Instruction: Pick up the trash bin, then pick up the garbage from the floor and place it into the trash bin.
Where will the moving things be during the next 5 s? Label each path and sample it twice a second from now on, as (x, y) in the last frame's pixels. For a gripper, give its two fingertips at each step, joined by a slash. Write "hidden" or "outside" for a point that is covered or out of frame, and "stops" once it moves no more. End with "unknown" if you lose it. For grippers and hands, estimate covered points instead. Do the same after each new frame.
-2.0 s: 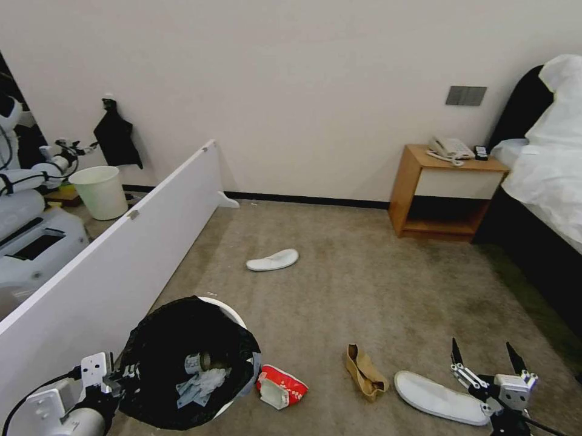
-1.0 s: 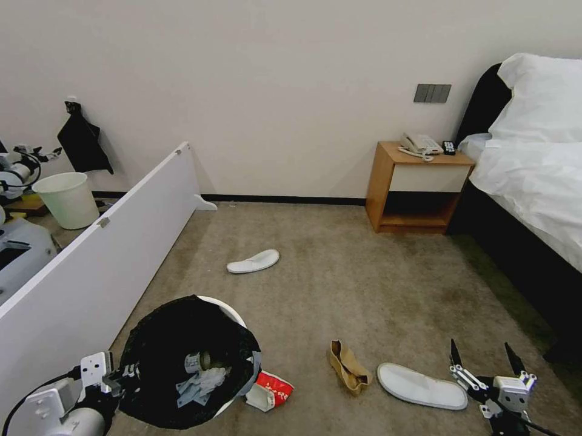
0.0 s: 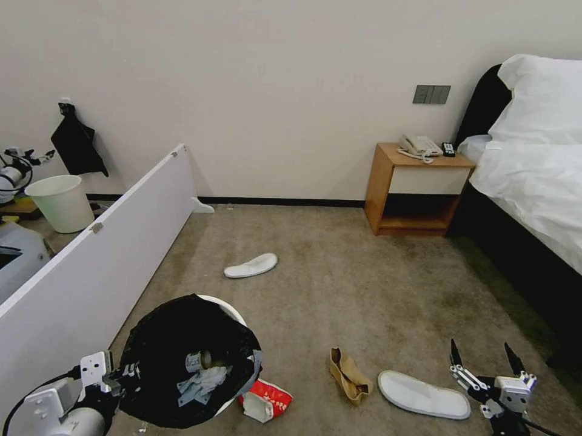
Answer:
white slipper: (424, 396) (427, 402) (430, 408) (430, 410) (430, 410) (430, 410) (430, 410) (430, 410) (432, 411) (437, 413) (442, 411)
brown paper bag: (350, 376) (351, 382) (353, 388) stops
crushed red and white paper cup: (266, 401) (265, 406) (265, 412) stops
robot's right gripper: (507, 349)/(453, 344) (507, 349)/(453, 344) (473, 349)/(434, 366) (457, 357)/(436, 386) (430, 366)/(413, 396) (419, 375)/(404, 405) (416, 384)/(401, 413) (412, 386)/(397, 415) (412, 401)/(405, 415) (417, 413)/(417, 413) (426, 393)/(426, 393)

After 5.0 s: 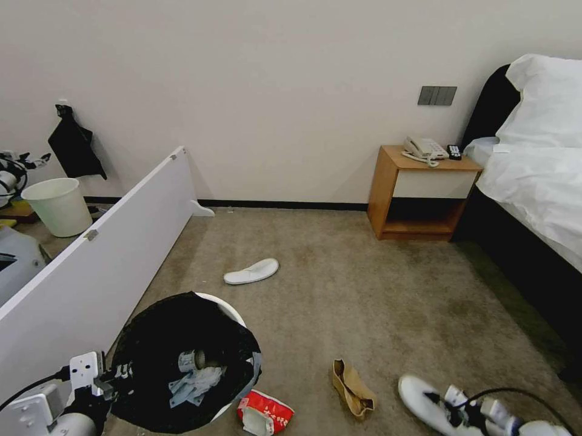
white trash bin with black liner: (185, 362) (191, 369) (197, 375) (194, 363) (185, 353) stops
white slipper: (442, 411) (422, 311) (356, 229) (299, 193) (189, 214) (152, 253) (153, 278) (154, 295) (152, 304) (156, 308) (172, 330)
robot's left gripper: (130, 357)/(131, 357) (134, 366)/(136, 365) (145, 372)/(147, 372) (145, 354)/(146, 354) (137, 343)/(138, 343) stops
robot's right gripper: (426, 393)/(426, 393) (416, 279)/(416, 280) (370, 212)/(370, 212) (314, 174)/(314, 174) (199, 194)/(199, 194) (157, 238)/(157, 238) (155, 261)/(155, 261) (155, 279)/(155, 279) (153, 286)/(153, 286) (155, 290)/(155, 291) (163, 284)/(148, 301)

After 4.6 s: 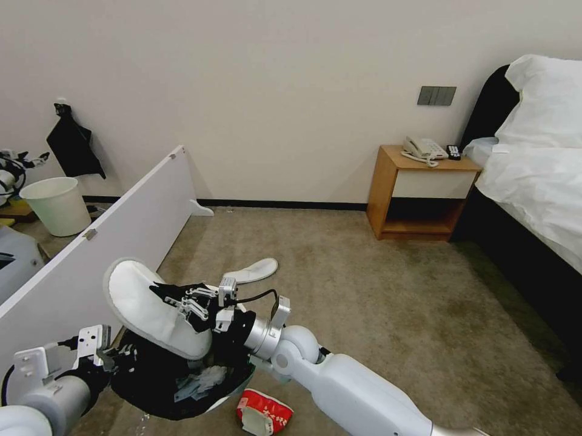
white trash bin with black liner: (185, 352) (183, 353) (179, 350) (165, 343) (151, 339) (152, 339) (153, 339) stops
white slipper: (157, 309) (176, 336) (181, 348) (164, 341) (150, 337) (152, 337) (152, 337) (155, 337) stops
robot's left gripper: (139, 341)/(141, 341) (139, 341)/(141, 341) (139, 342)/(140, 342) (102, 339)/(104, 339) (99, 337)/(100, 336) (100, 338)/(101, 337) (101, 337)/(102, 337) stops
robot's right gripper: (157, 289)/(154, 293) (164, 284)/(147, 304) (175, 259)/(150, 287) (312, 187)/(283, 193) (379, 240)/(347, 245) (378, 297)/(349, 306) (363, 336)/(336, 348) (359, 356)/(333, 371) (356, 372)/(329, 386) (353, 383)/(327, 397) (355, 384)/(337, 393)

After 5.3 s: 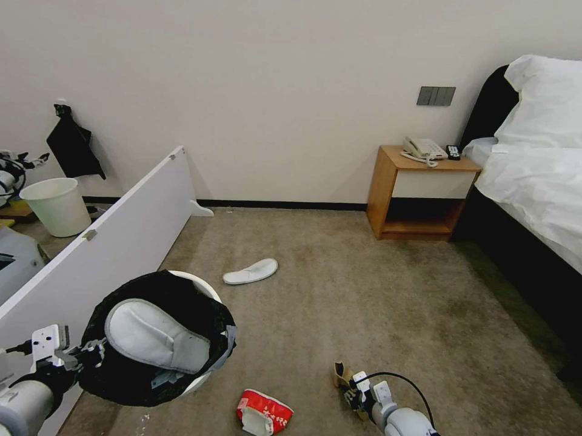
white trash bin with black liner: (157, 338) (161, 339) (166, 343) (170, 348) (172, 352) (172, 352) (173, 353) (173, 353) (173, 353) (172, 352) (162, 351)
white slipper: (156, 336) (160, 337) (165, 340) (169, 346) (171, 349) (172, 350) (173, 351) (172, 352) (172, 351) (171, 350) (160, 349)
brown paper bag: (353, 391) (357, 383) (329, 314) (262, 241) (191, 232) (162, 282) (163, 318) (170, 333) (177, 346) (184, 360) (176, 361)
robot's left gripper: (105, 336)/(106, 336) (108, 336)/(110, 336) (116, 341)/(117, 340) (118, 343)/(120, 342) (122, 347)/(124, 346) stops
robot's right gripper: (352, 385)/(344, 389) (353, 385)/(353, 385) (327, 305)/(327, 305) (258, 221)/(258, 221) (175, 224)/(174, 224) (144, 284)/(143, 284) (151, 316)/(151, 317) (171, 314)/(155, 332) (178, 303)/(145, 340) (195, 314)/(162, 348) (193, 284)/(158, 319)

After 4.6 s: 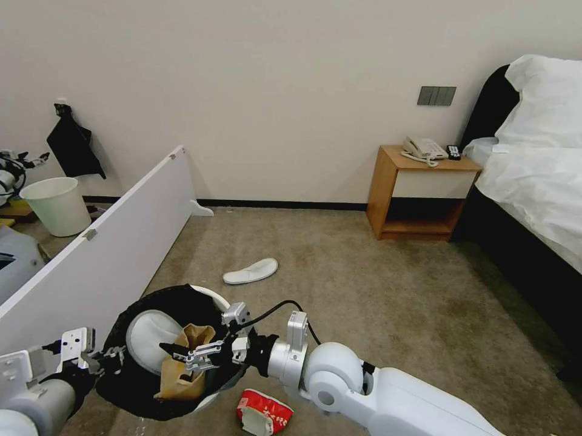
white trash bin with black liner: (172, 352) (159, 351) (147, 349) (135, 347) (137, 347) (140, 346) stops
white slipper: (171, 350) (158, 348) (144, 347) (131, 346) (134, 346) (138, 345) (139, 345) stops
brown paper bag: (185, 362) (174, 361) (162, 359) (150, 357) (153, 357) (156, 356) stops
robot's left gripper: (124, 344)/(125, 344) (122, 346)/(124, 346) (102, 347)/(104, 347) (80, 349)/(81, 348) (84, 348)/(86, 347) (86, 347)/(88, 346) stops
robot's right gripper: (197, 316)/(164, 349) (196, 254)/(160, 287) (285, 181)/(256, 190) (325, 243)/(296, 250) (306, 311)/(279, 329) (294, 342)/(268, 364) (283, 360)/(258, 384) (277, 380)/(250, 403) (275, 394)/(248, 417) (279, 401)/(253, 425) (273, 403)/(256, 420)

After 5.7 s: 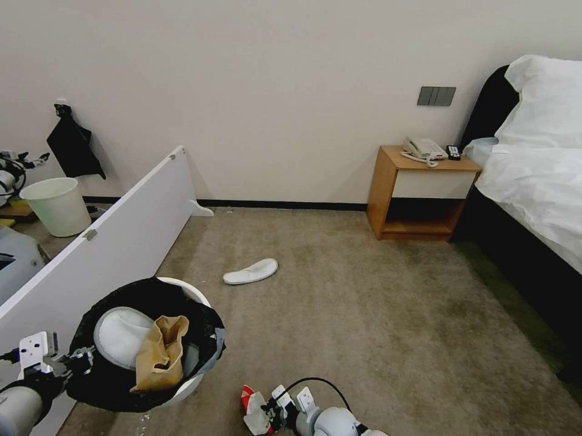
white trash bin with black liner: (145, 344) (145, 344) (150, 345) (155, 350) (157, 351) (155, 350) stops
white slipper: (144, 343) (144, 343) (148, 344) (153, 349) stops
brown paper bag: (161, 354) (160, 354) (165, 355) (169, 360) (171, 361) (170, 360) (172, 366) stops
crushed red and white paper cup: (258, 411) (256, 404) (252, 332) (202, 242) (145, 245) (155, 311) (165, 345) (160, 353) stops
robot's left gripper: (93, 345)/(94, 345) (92, 345)/(94, 344) (98, 345)/(100, 345) (104, 349)/(105, 349) (105, 350)/(107, 350) (103, 348)/(105, 348) (104, 347)/(105, 346) (106, 347)/(107, 346) (105, 348)/(107, 348) stops
robot's right gripper: (264, 410)/(264, 410) (262, 399)/(262, 399) (256, 324)/(256, 324) (213, 238)/(213, 238) (165, 237)/(164, 237) (168, 319)/(168, 319) (179, 343)/(179, 343) (174, 354)/(170, 359) (184, 340)/(161, 364) (189, 303)/(155, 340) (219, 229)/(184, 256)

